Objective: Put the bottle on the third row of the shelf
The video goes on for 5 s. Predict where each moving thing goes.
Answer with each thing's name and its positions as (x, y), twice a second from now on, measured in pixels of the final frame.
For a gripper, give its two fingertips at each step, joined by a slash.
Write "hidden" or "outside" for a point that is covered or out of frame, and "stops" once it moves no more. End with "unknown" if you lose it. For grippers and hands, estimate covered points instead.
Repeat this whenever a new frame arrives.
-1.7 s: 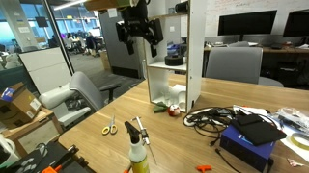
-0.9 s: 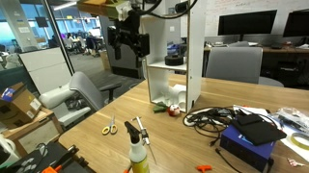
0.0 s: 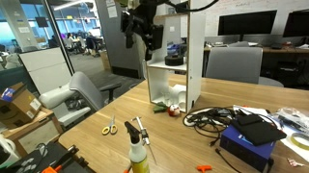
spray bottle with yellow label: (138, 154) (138, 154) (138, 154) (138, 154) (138, 154) (138, 154) (138, 154) (139, 153) (140, 149) (142, 138) (153, 120)
gripper: (147, 60)/(130, 48) (154, 78)/(142, 61) (154, 114)/(148, 93) (158, 135)/(156, 113) (150, 144)/(151, 123) (141, 148)/(143, 127) (134, 157)/(136, 134) (129, 153)/(130, 141) (126, 149)/(126, 147) (128, 139)/(128, 139) (136, 123)/(136, 123)

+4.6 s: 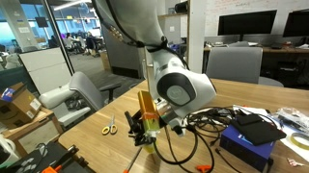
spray bottle with yellow label: (142, 135) (156, 115) (176, 74) (182, 29) (184, 4) (182, 0) hidden (148, 0) hidden hidden hidden
gripper: (128, 136)/(128, 136) (140, 119)/(140, 119) (163, 80)/(163, 80) (174, 35)/(174, 35) (177, 8)/(177, 8) outside outside outside outside outside (166, 3)/(166, 3)

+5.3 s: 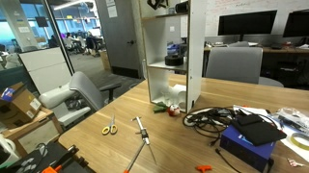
spray bottle with yellow label: (166, 3) (168, 7) stops
gripper: (168, 7)/(168, 7) (170, 10)/(170, 10) (174, 4)/(168, 10) outside/(164, 6) outside/(163, 0) outside outside outside outside/(130, 11) outside/(117, 11) outside/(112, 10)

